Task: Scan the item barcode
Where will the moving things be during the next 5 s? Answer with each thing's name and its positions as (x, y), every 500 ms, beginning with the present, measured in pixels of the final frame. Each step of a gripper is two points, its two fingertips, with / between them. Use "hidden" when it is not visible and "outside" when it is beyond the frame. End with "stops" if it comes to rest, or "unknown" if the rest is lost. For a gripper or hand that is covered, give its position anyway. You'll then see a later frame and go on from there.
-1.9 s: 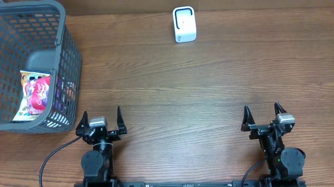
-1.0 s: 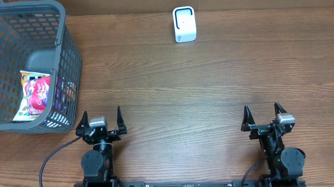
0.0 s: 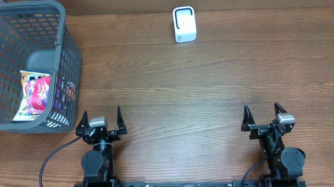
robot's left gripper: (88, 112)/(117, 108) (88, 112)/(117, 108) (88, 112)/(117, 108) (88, 112)/(117, 108) (95, 109)/(123, 108) (94, 98)/(129, 110) (93, 82)/(127, 90) (25, 52)/(64, 40) outside/(3, 53) (9, 87)/(31, 66) (36, 95)/(57, 80)

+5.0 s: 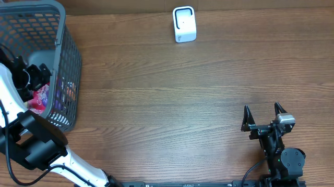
pink and purple liner pack: (43, 94) (43, 95) (36, 84) (29, 37) (83, 44) (159, 74) (174, 85) stops
robot's left gripper: (36, 95)/(57, 80) (47, 100)/(57, 94) (40, 86)/(40, 86) (21, 34)/(21, 34) (131, 36)/(132, 36) (178, 74)/(178, 74) (162, 77)/(186, 82) (78, 35)/(112, 28) outside/(12, 56) (13, 94)/(35, 77) (24, 98)/(45, 84)

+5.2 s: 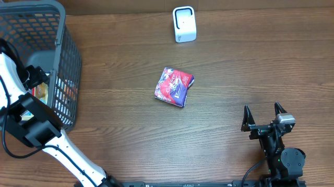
yellow printed packet: (34, 95) (24, 74) (13, 54) (51, 32) (160, 44) (206, 68) (210, 85) stops
robot's left gripper: (25, 96)/(46, 84) (43, 97)/(44, 96) (23, 77)/(24, 77) (28, 16)/(28, 16) (181, 39)/(181, 39) (208, 82)/(211, 82) (185, 69)/(207, 68) (83, 24)/(113, 16) outside (5, 96)/(23, 73) (27, 101)/(43, 82)

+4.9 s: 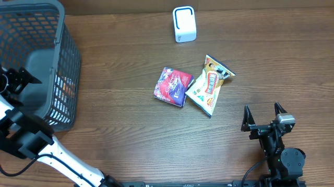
white tube with gold cap: (59, 106) (57, 104) (52, 99) (37, 77) (22, 56) (66, 56) (151, 70) (186, 79) (189, 83) (191, 87) (192, 88)
small orange tissue pack: (67, 87) (66, 87) (65, 88) (66, 91) (67, 95) (67, 96) (67, 96) (67, 96) (67, 96) (67, 96) hidden
robot's left gripper: (24, 102)/(40, 83) (42, 100)/(60, 84) (50, 108)/(62, 99) (56, 106)/(56, 106) (23, 66)/(23, 66) (63, 22)/(63, 22) (171, 63)/(171, 63) (189, 83)/(189, 83) (197, 90)/(198, 90) (193, 78)/(205, 80) (153, 25)/(180, 25)

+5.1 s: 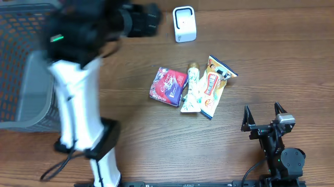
small orange tissue pack: hidden (67, 96) (67, 96) (67, 96) (67, 96) (62, 103) (61, 104) (60, 104) (45, 82) (44, 65) (49, 64)
robot's left gripper: (125, 18)/(155, 16) outside/(20, 33) (7, 96)/(27, 73) (33, 104)/(47, 89) (47, 98)/(60, 87) (60, 103)/(67, 97) (51, 109)/(63, 99) (52, 111)/(62, 99) (57, 105)/(57, 105) (20, 47)/(20, 47) (74, 15)/(75, 14)

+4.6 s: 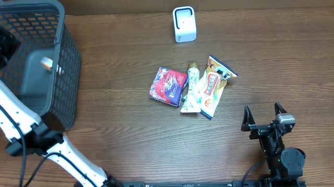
small orange tissue pack: (52, 65) (48, 63) (45, 61) (44, 60) (42, 57) (41, 56) (41, 56) (42, 59) (44, 65) (46, 70) (46, 71)
grey plastic basket: (33, 65) (33, 65) (33, 65) (32, 64) (30, 60) (29, 58) (29, 58) (30, 62) (32, 71) (33, 78) (33, 78)
robot's left gripper: (19, 41)/(19, 41) (66, 20)/(74, 15) outside/(5, 28) (17, 64)/(37, 47) (26, 67)/(45, 55) (40, 62)/(44, 60) (30, 71)/(30, 71) (16, 109)/(16, 109) (10, 122)/(10, 122) (13, 137)/(13, 137) (7, 138)/(7, 137)

